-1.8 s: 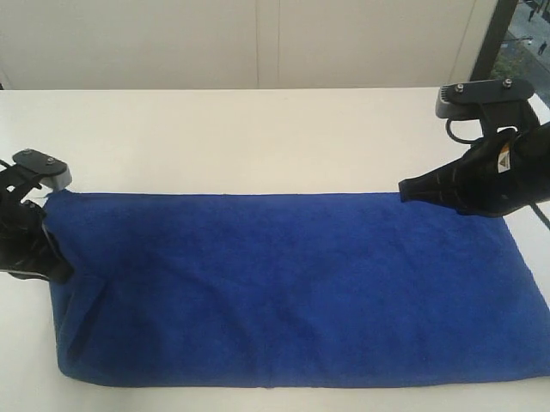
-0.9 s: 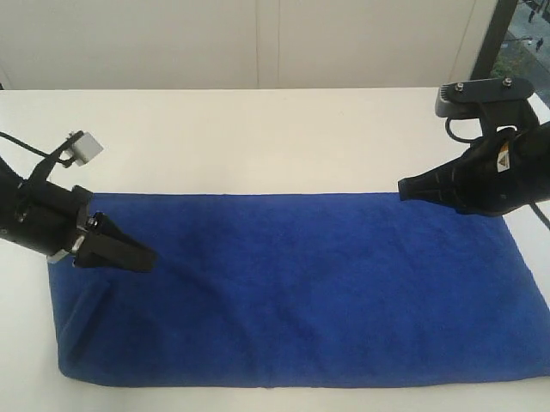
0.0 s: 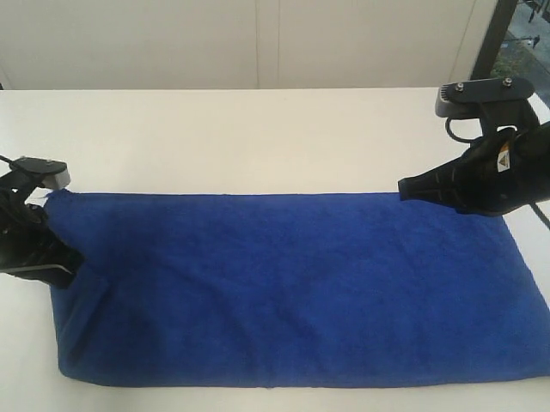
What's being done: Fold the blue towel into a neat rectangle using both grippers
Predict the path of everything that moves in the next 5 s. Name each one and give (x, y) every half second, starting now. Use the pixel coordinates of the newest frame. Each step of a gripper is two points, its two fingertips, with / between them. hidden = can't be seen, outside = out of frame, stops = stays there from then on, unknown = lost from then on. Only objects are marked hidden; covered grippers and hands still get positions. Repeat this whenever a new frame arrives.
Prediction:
blue towel: (294, 291) (294, 291) (300, 291) (300, 291) (300, 291) (300, 291) (294, 290) (280, 291) (272, 294) stops
robot's left gripper: (63, 281)/(66, 282) (88, 303)/(91, 304) (135, 328)/(138, 329) (90, 284)/(94, 285) (87, 288)/(118, 294) (111, 294)/(129, 298) (74, 272)/(79, 273) outside outside (26, 237)/(30, 238) (40, 216)/(44, 216)

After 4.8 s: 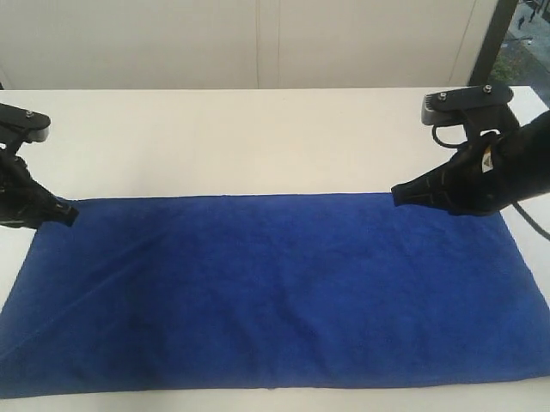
robot's left gripper: (35, 219)/(39, 219) (53, 221)/(56, 221) (60, 210)/(63, 211) (55, 207)/(58, 208) (37, 197)/(40, 198) outside outside outside stops
robot's right gripper: (438, 200)/(438, 200) (472, 208)/(472, 208) (487, 217)/(488, 217) (482, 213)/(482, 213) (501, 183)/(501, 183) (516, 144)/(516, 144) (520, 184)/(520, 184) (531, 192)/(531, 192) (508, 222)/(508, 222) (508, 212)/(520, 214) (477, 239)/(521, 244)

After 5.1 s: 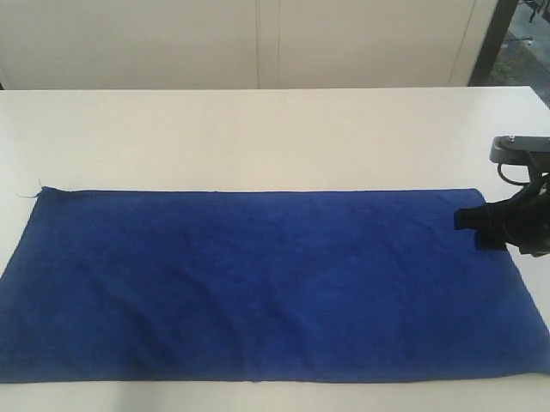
blue towel: (266, 288) (266, 288) (272, 288) (308, 285) (351, 281) (360, 276) (328, 266) (281, 277) (261, 280) (249, 278) (249, 278)
robot's right gripper: (478, 246)/(522, 250) (479, 260)/(522, 265) (496, 262)/(506, 263) (544, 254)/(545, 255) outside outside (538, 95)/(540, 96) (205, 188)/(206, 188) (151, 265)/(152, 265) (120, 231)/(121, 231) (119, 268)/(142, 260)

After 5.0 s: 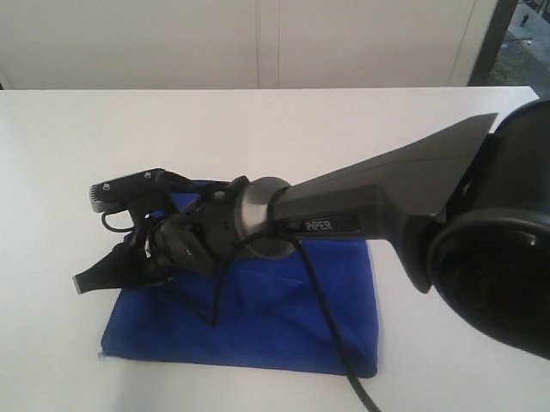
blue towel: (249, 278) (249, 278) (251, 277) (259, 272) (298, 262) (338, 261) (353, 267) (353, 267) (353, 267) (353, 267) (332, 263)
robot's right gripper: (119, 268)/(142, 260) (147, 207)/(176, 194) (288, 187)/(288, 187) (343, 198)/(344, 198) (401, 214)/(401, 214) (459, 250)/(459, 250) (456, 245)/(456, 245) (382, 190)/(382, 190) (279, 235)/(279, 235) (262, 274)/(262, 274) (234, 258)/(234, 258)

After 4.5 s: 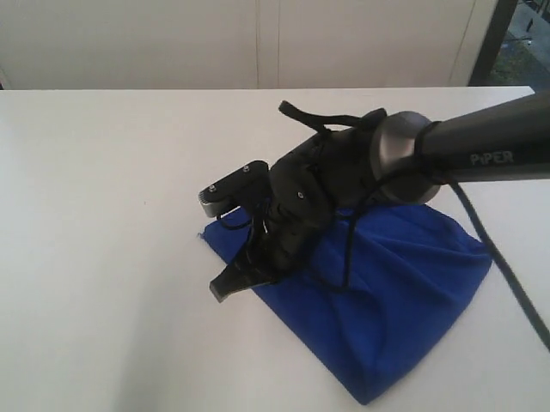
blue towel: (353, 267) (332, 263) (316, 252) (310, 245) (310, 245) (310, 245) (327, 248) (334, 248) stops
robot's right gripper: (262, 274)/(262, 274) (234, 258)/(234, 258) (214, 215)/(214, 215) (228, 167)/(228, 167) (357, 190)/(357, 190) (393, 224)/(393, 224) (419, 237)/(419, 237) (432, 239)/(432, 239) (451, 272)/(452, 272) (467, 311)/(468, 311) (465, 280)/(466, 280)

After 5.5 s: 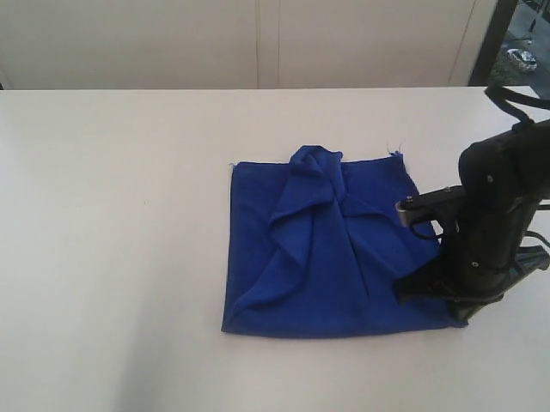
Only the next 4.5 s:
robot's left gripper: outside outside outside outside outside outside outside (136, 202)/(139, 203) (241, 177)/(243, 180) (311, 177)/(313, 182)
robot's right gripper: (457, 317)/(457, 317) (458, 301)/(458, 301) (421, 237)/(421, 237) (378, 227)/(378, 227) (391, 168)/(391, 168) (393, 167)/(393, 167) (383, 186)/(383, 186) (373, 169)/(374, 169) (414, 164)/(414, 164) (420, 163)/(421, 163)

